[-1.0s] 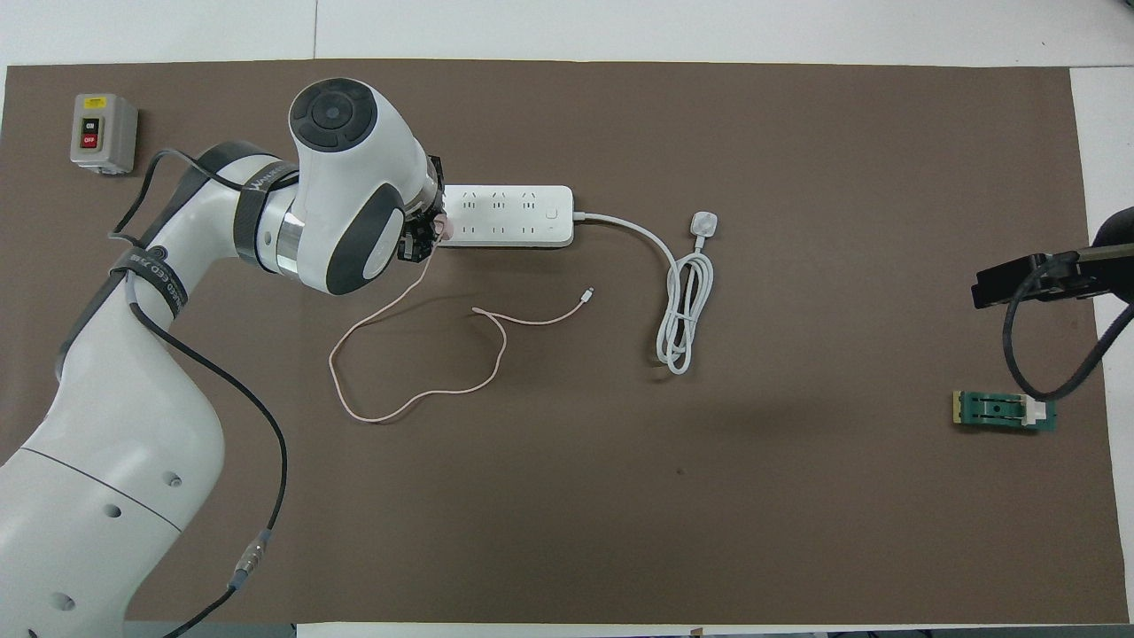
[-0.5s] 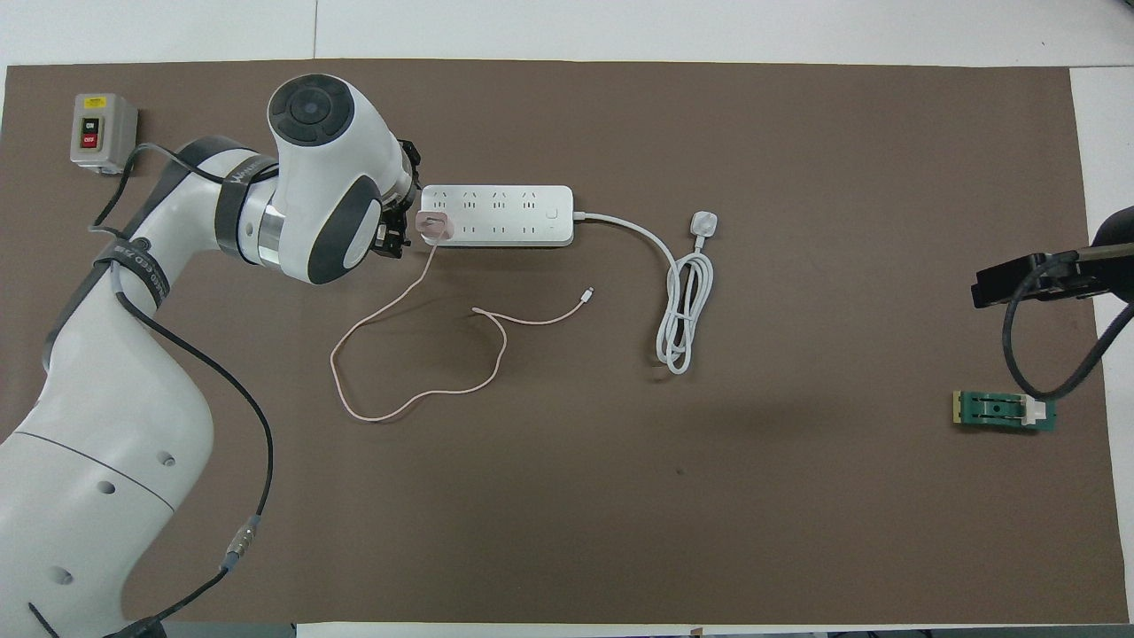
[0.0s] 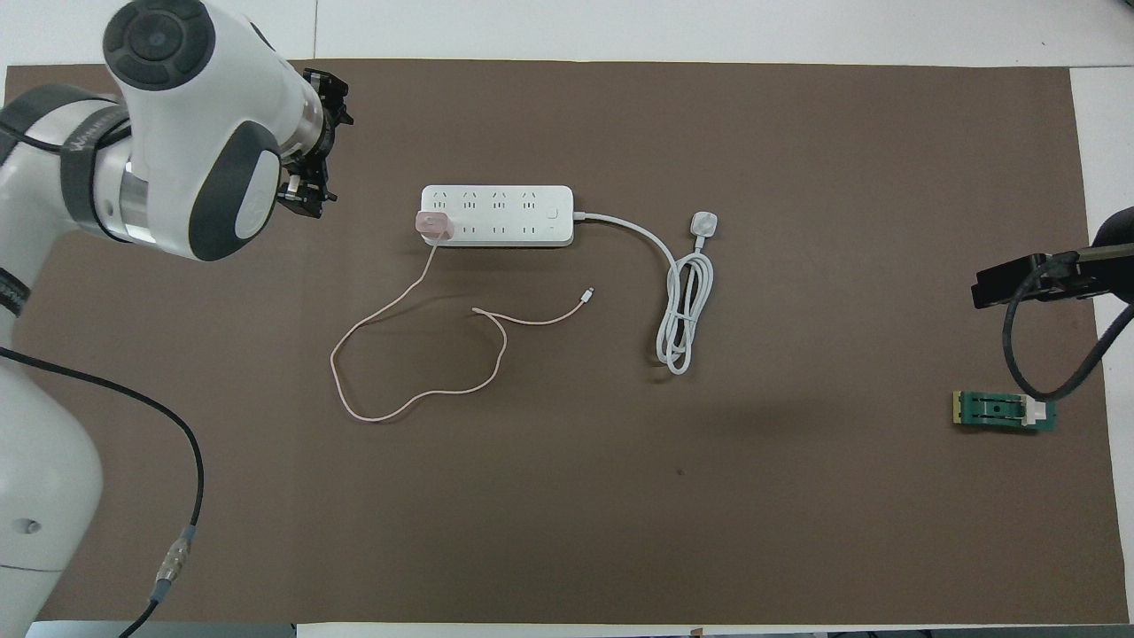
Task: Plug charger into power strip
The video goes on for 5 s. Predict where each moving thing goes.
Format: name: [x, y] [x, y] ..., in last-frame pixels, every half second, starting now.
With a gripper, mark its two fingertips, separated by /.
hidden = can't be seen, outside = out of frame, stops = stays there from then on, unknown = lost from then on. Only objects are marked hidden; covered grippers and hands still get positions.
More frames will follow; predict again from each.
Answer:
robot's left gripper: [343, 123]/[330, 193] [215, 145]/[158, 201] [135, 165]/[58, 215] [168, 192]/[83, 233] [173, 228]/[75, 250] [190, 271]/[94, 280] [196, 293]/[101, 294] [188, 293]/[93, 293] [188, 293]/[93, 294] [189, 314]/[93, 314] [189, 312]/[94, 312]

